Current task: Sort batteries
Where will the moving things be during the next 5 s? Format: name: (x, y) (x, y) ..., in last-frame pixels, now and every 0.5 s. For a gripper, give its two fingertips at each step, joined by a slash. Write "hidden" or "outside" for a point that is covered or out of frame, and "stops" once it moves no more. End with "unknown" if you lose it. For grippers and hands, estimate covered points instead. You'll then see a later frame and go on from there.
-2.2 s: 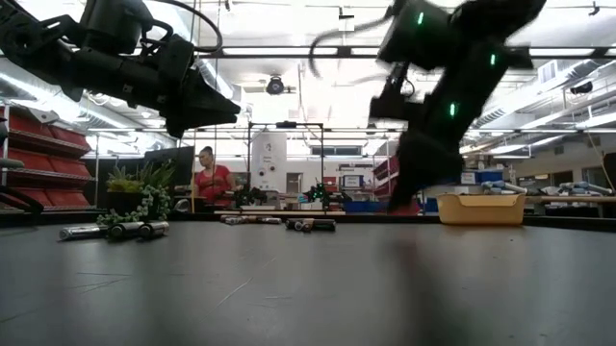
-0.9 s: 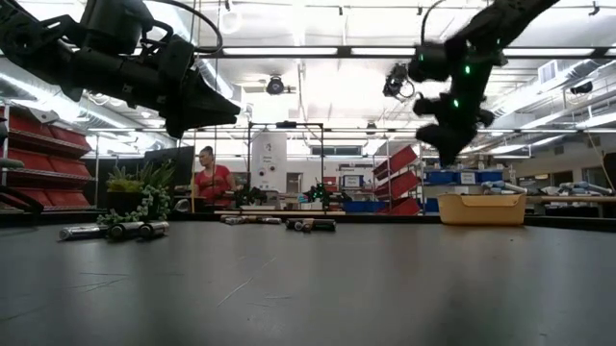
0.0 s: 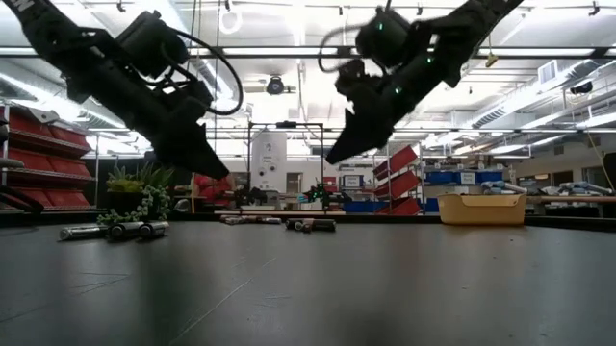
black and copper battery: (321, 225) (321, 225) (325, 225) (342, 206) (390, 173) (436, 168) hidden hidden hidden hidden hidden
left gripper: (219, 179)/(228, 173) (235, 157)/(243, 149) (241, 147)/(247, 139) (241, 146)/(247, 137) (241, 146)/(247, 137) (242, 144)/(248, 134) (243, 142)/(250, 131) (241, 144)/(248, 134) (225, 165)/(232, 159) (214, 177)/(218, 172) (238, 197)/(243, 195)
right gripper: (330, 163)/(325, 159) (318, 192)/(313, 187) (318, 225)/(312, 220) (334, 212)/(329, 208) (382, 178)/(382, 176) (429, 173)/(434, 171) (408, 170)/(411, 168) (320, 167)/(315, 162) (282, 179)/(276, 177) (285, 178)/(278, 175) (326, 165)/(320, 161)

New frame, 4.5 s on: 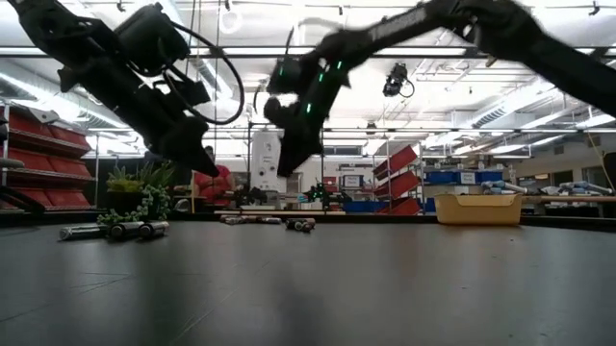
silver and black battery: (270, 220) (270, 220) (270, 220) (270, 220) (270, 220) (268, 221) (267, 221) (264, 215) (261, 205) (325, 158) (384, 224)
left gripper: (214, 177)/(218, 172) (238, 197)/(243, 195) (255, 210)/(260, 208) (262, 210)/(269, 206) (269, 220)/(276, 216) (267, 223)/(274, 220) (267, 224)/(272, 222) (266, 218)/(270, 216) (263, 208)/(267, 206) (326, 161)/(330, 158) (338, 154)/(343, 150)
right gripper: (285, 178)/(278, 175) (326, 165)/(320, 161) (351, 152)/(346, 148) (353, 140)/(348, 136) (350, 136)/(346, 131) (348, 133)/(344, 127) (347, 131)/(343, 124) (350, 137)/(346, 129) (357, 148)/(351, 140) (370, 155)/(364, 147) (397, 196)/(392, 191)

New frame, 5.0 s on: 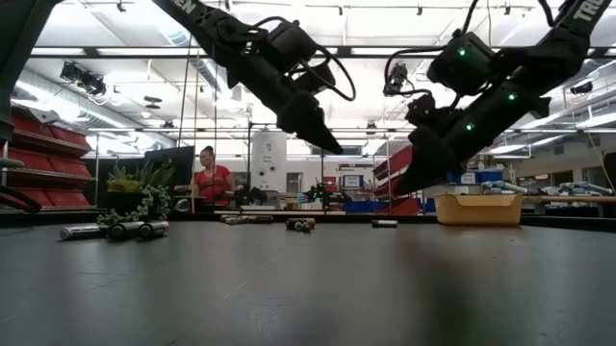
silver and black battery: (384, 224) (388, 223) (393, 223) (403, 224) (410, 225) (411, 226) (437, 211) hidden hidden hidden hidden
left gripper: (338, 154)/(343, 150) (321, 140)/(326, 136) (305, 126)/(309, 121) (300, 127)/(303, 123) (297, 126)/(303, 122) (295, 125)/(304, 118) (295, 125)/(304, 117) (295, 126)/(304, 119) (297, 130)/(303, 125) (288, 141)/(292, 132) (265, 160)/(270, 156)
right gripper: (397, 196)/(392, 191) (394, 208)/(389, 204) (392, 219)/(386, 216) (398, 214)/(393, 210) (408, 218)/(404, 215) (414, 229)/(410, 225) (437, 215)/(433, 212) outside outside outside (347, 155)/(342, 151)

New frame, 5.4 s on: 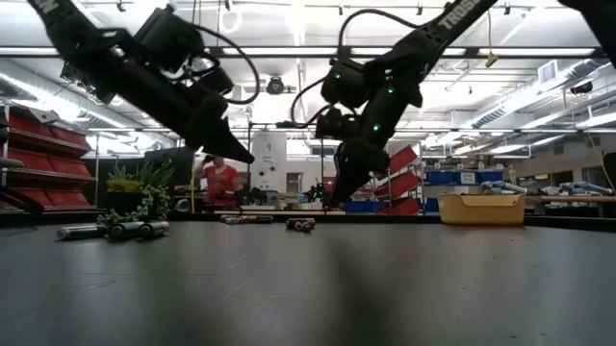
black and copper battery: (300, 224) (300, 224) (300, 224) (296, 224) (293, 224) (290, 223) (286, 223) (285, 223) (286, 223) (284, 223) (281, 224)
left gripper: (249, 163)/(254, 159) (283, 191)/(288, 187) (311, 216)/(314, 212) (315, 225)/(309, 222) (310, 222)/(306, 220) (308, 215)/(307, 212) (306, 207)/(309, 203) (298, 211)/(302, 208) (286, 224)/(291, 221) (280, 227)/(285, 224) (275, 228)/(281, 225)
right gripper: (332, 208)/(326, 204) (352, 186)/(347, 182) (370, 168)/(365, 164) (380, 164)/(375, 159) (377, 161)/(372, 156) (376, 160)/(371, 155) (375, 159)/(370, 154) (373, 156)/(368, 151) (370, 151)/(365, 145) stops

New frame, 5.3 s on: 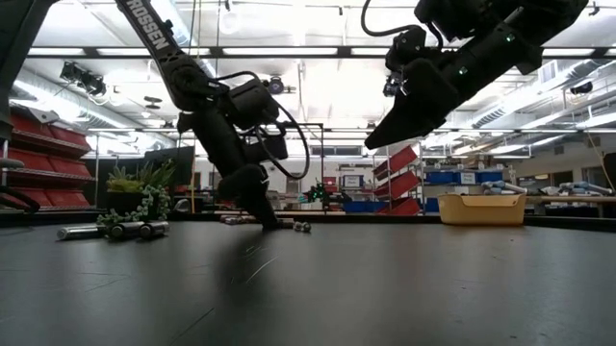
black and copper battery: (279, 224) (278, 224) (277, 224) (269, 223) (262, 222) (256, 222) (266, 223) (273, 223) stops
left gripper: (272, 229)/(278, 225) (268, 228)/(272, 224) (268, 228)/(271, 224) (257, 219)/(262, 214) (254, 223)/(259, 220) (253, 227)/(259, 224) (268, 227)/(272, 224) (283, 211)/(287, 208) (282, 202)/(286, 199) (277, 206)/(282, 202) (286, 217)/(290, 213)
right gripper: (369, 149)/(364, 143) (369, 149)/(364, 143) (371, 151)/(366, 145) (369, 149)/(364, 143) (365, 146)/(360, 140) (362, 144)/(357, 137) (363, 145)/(358, 138) (363, 147)/(358, 141) (362, 146)/(357, 138) (359, 140)/(353, 132) (358, 139)/(352, 131)

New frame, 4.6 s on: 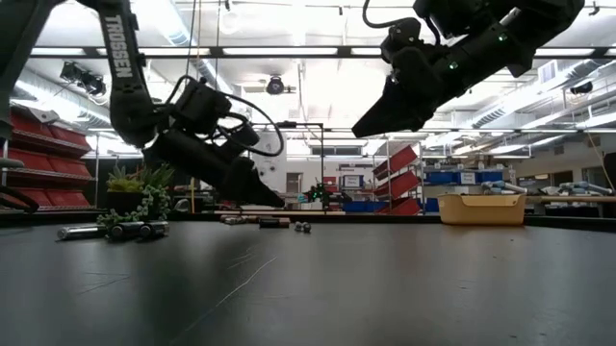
black and copper battery: (274, 223) (277, 223) (281, 215) (287, 195) (331, 157) (377, 135) (399, 133) (401, 130) (398, 113) (400, 96) (408, 89)
left gripper: (281, 207)/(285, 203) (288, 220)/(292, 215) (293, 220)/(297, 215) (295, 199)/(299, 195) (337, 162)/(342, 157) (381, 140)/(385, 134) (402, 138)/(407, 133) (405, 135)/(409, 129) (402, 117)/(406, 112) (405, 101)/(405, 92) (412, 95)/(411, 85)
right gripper: (357, 137)/(351, 130) (358, 139)/(352, 132) (359, 140)/(353, 132) (358, 139)/(352, 132) (389, 165)/(383, 159) (416, 188)/(411, 184) (444, 171)/(439, 166) (436, 135)/(431, 130) (424, 116)/(422, 105) (408, 100)/(411, 85) (398, 100)/(406, 79)

